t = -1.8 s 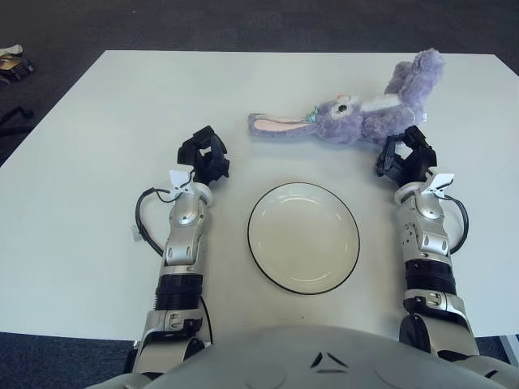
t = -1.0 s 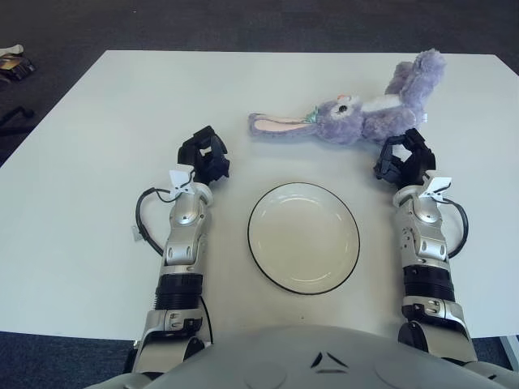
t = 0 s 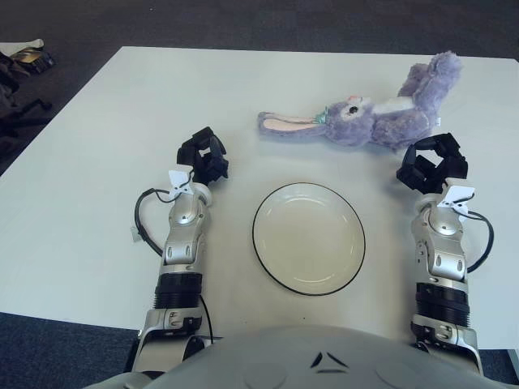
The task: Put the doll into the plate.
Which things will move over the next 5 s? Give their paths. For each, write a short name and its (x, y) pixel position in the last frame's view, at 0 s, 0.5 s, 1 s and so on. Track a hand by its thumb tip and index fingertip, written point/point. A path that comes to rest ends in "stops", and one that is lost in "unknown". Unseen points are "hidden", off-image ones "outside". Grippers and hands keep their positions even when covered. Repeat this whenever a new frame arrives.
right robot hand: (412, 147)/(414, 145) (423, 136)/(427, 135) (423, 126)/(429, 122) (416, 123)/(435, 95) (411, 121)/(441, 71) (415, 121)/(445, 59) (407, 121)/(424, 56) (399, 122)/(403, 53) (389, 130)/(385, 68) (376, 135)/(371, 78) (370, 134)/(365, 81)

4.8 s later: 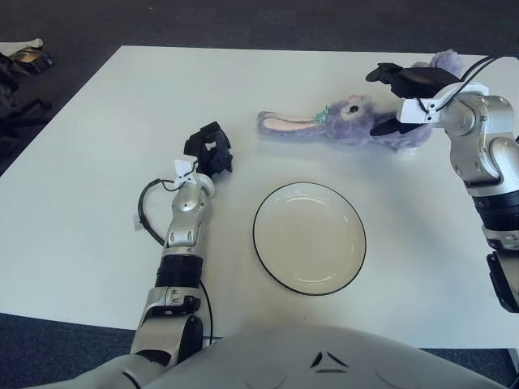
purple plush rabbit doll: (380, 114) (380, 114) (379, 112) (372, 103) (369, 99) (368, 98) (371, 96) (373, 94) (374, 94) (376, 100) (380, 108)
right robot hand: (370, 133)/(366, 79) (371, 136)/(364, 85) (373, 138)/(363, 90) (377, 137)/(368, 90) (376, 139)/(370, 89) (374, 140)/(369, 90) (373, 139)/(371, 90) (372, 137)/(374, 89) (370, 137)/(375, 88) (374, 147)/(376, 96) (382, 164)/(376, 110)

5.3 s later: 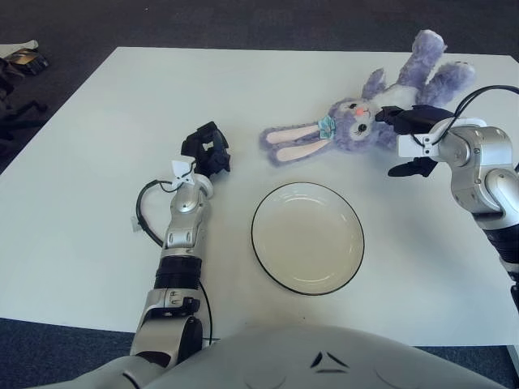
purple plush rabbit doll: (382, 111) (386, 112) (381, 111) (379, 108) (370, 101) stops
right robot hand: (388, 173)/(375, 118) (394, 188)/(379, 135) (397, 173)/(387, 113) (397, 162)/(390, 99) (396, 152)/(388, 89) (394, 145)/(385, 84) (388, 140)/(378, 82) (385, 133)/(372, 78) (382, 126)/(367, 74) (379, 124)/(365, 75) (377, 122)/(365, 76)

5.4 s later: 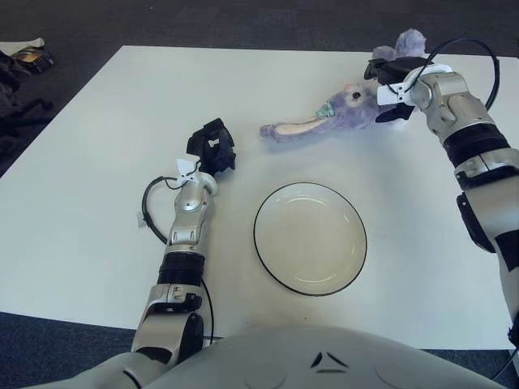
purple plush rabbit doll: (367, 98) (367, 97) (367, 96) (368, 97) (369, 99) (371, 102) (373, 104) stops
right robot hand: (375, 121)/(365, 77) (372, 122)/(365, 79) (372, 125)/(368, 81) (371, 130)/(370, 84) (371, 132)/(370, 87) (375, 130)/(374, 87) (380, 127)/(377, 87) (382, 125)/(378, 88) (384, 123)/(378, 88) (386, 121)/(380, 86) (389, 120)/(382, 84)

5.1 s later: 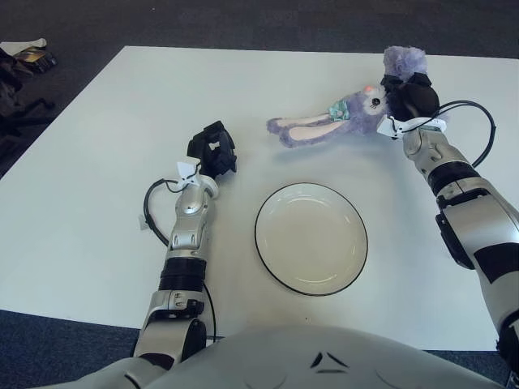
purple plush rabbit doll: (377, 104) (375, 103) (371, 102) (369, 102) (357, 111) (345, 132) (333, 156) (327, 172) (323, 189) (321, 206) (320, 222)
white plate with dark rim: (311, 239) (310, 239) (309, 238) (310, 239) (309, 239) (309, 239) (309, 239) (308, 239) (307, 241) (305, 245) (296, 259)
right robot hand: (390, 119)/(382, 83) (391, 117)/(379, 81) (391, 114)/(375, 77) (393, 112)/(373, 70) (390, 115)/(365, 70) (386, 130)/(353, 85) (382, 148)/(341, 102) (379, 161)/(333, 115) (376, 174)/(327, 129) (374, 188)/(320, 146) (372, 199)/(315, 159)

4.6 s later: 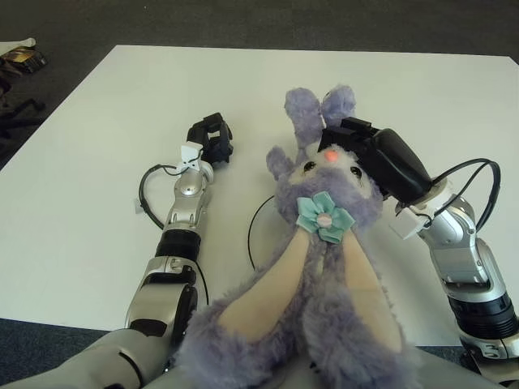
purple plush rabbit doll: (320, 210) (320, 224) (322, 230) (322, 230) (325, 223) (337, 190) (345, 164) (357, 144) (365, 131) (372, 124) (376, 119)
white plate with dark rim: (305, 246) (294, 263) (294, 267) stops
left robot hand: (224, 125)/(232, 138) (224, 125)/(232, 138) (224, 125)/(232, 138) (224, 125)/(232, 138) (224, 125)/(232, 138) (224, 125)/(232, 138) (224, 126)/(232, 139) (224, 126)/(232, 140) (224, 126)/(232, 140) (226, 126)/(234, 140) (239, 132)/(242, 134)
right robot hand: (373, 191)/(319, 149) (371, 201)/(314, 162) (371, 206)/(313, 169) (371, 206)/(313, 169) (375, 199)/(317, 161) (387, 173)/(333, 130) (396, 155)/(348, 108) (405, 143)/(362, 92) (413, 133)/(374, 82) (419, 126)/(384, 79) (423, 122)/(389, 77)

